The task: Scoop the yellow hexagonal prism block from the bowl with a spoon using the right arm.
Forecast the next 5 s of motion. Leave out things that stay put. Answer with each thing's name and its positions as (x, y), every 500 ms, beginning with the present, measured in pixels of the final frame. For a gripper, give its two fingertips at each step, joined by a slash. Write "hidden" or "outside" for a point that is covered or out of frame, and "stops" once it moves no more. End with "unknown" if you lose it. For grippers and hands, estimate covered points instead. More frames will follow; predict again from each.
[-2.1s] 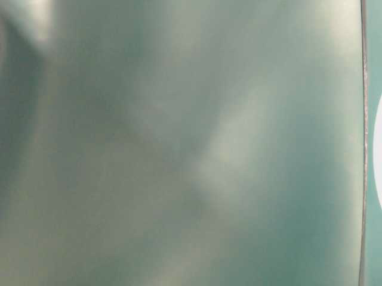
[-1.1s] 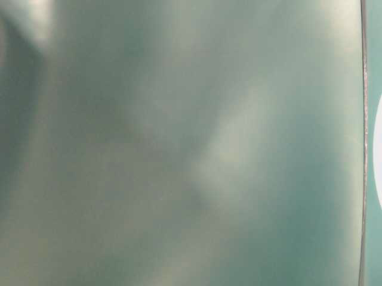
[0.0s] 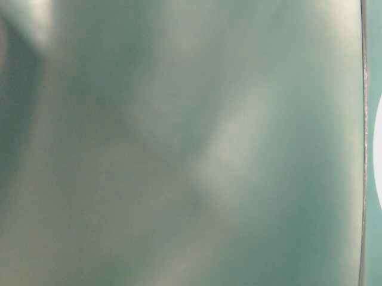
red plastic spoon: hidden hidden hidden hidden hidden hidden hidden hidden (350, 58) (358, 66) (368, 70)
black robot gripper: outside outside outside outside outside outside outside outside (319, 1)/(316, 5) (329, 29)/(326, 35) (351, 54)/(348, 61)

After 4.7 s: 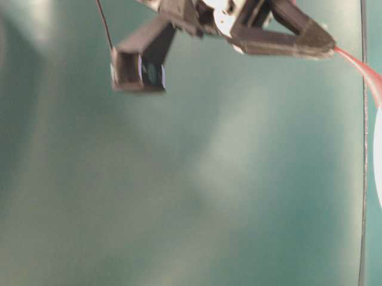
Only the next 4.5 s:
red plastic spoon: (362, 70) (371, 70) (375, 66) (373, 71) (373, 93) (371, 114) (358, 150) (281, 158) (225, 125) (229, 114)
yellow hexagonal block: hidden hidden hidden hidden hidden hidden (377, 213) (285, 205) (223, 164) (226, 151)
black robot gripper: (334, 45)/(331, 52) (360, 59)/(357, 65) (378, 70)/(376, 75) (381, 85)/(381, 89) (381, 108)/(381, 111) (380, 126)/(379, 129) (347, 139)/(344, 143) (263, 127)/(260, 133) (214, 95)/(211, 100) (217, 82)/(214, 88)

